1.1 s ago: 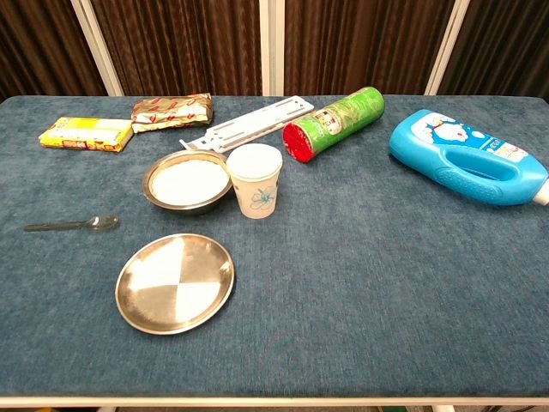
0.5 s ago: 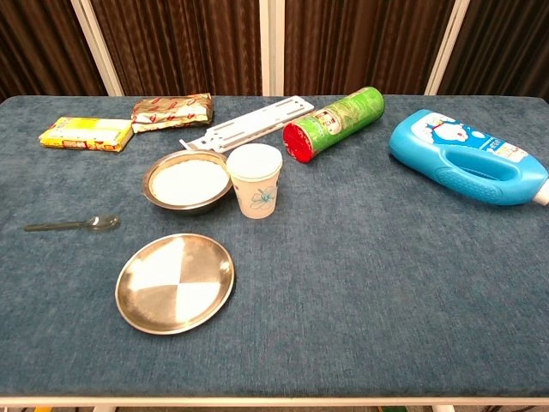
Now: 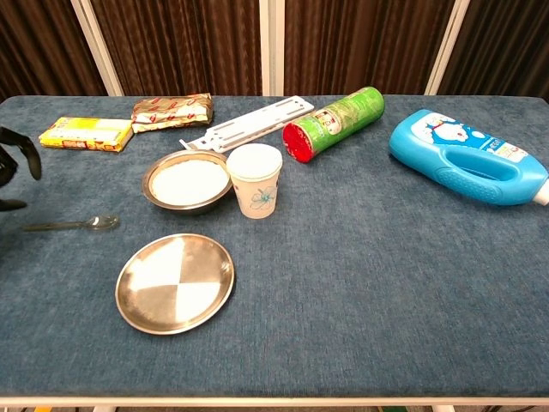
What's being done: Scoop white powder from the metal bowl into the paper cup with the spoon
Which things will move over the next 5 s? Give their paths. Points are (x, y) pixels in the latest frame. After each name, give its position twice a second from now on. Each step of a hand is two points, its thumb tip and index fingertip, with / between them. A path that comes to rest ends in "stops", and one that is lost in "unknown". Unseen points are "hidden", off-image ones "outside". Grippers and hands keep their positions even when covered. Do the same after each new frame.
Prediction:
clear plastic spoon: (75, 225) (75, 225) (76, 225) (74, 224) (79, 181) (110, 150) (142, 149) (158, 157) (165, 168) (169, 170) (164, 160)
left robot hand: (26, 204)/(38, 178) (52, 229)/(61, 210) (62, 231)/(65, 219) (59, 228)/(60, 220) (63, 184)/(65, 175) (94, 148)/(98, 139) (124, 141)/(131, 133) (142, 147)/(150, 139) (153, 162)/(160, 155) (154, 165)/(161, 158) (144, 155)/(149, 148)

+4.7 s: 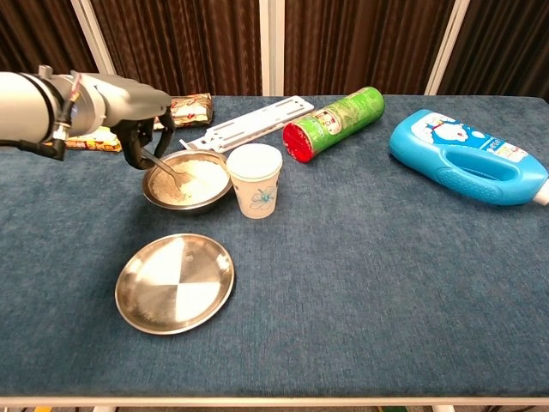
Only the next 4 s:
clear plastic spoon: (168, 170) (160, 154) (178, 119) (207, 121) (229, 122) (235, 120) (205, 151) (150, 233) (166, 283)
left robot hand: (151, 164)/(157, 157) (140, 148)/(144, 142) (158, 116)/(162, 109) (188, 115)/(193, 107) (209, 114)/(217, 105) (214, 111)/(224, 101) (185, 145)/(191, 135) (132, 230)/(139, 218) (149, 273)/(168, 255)

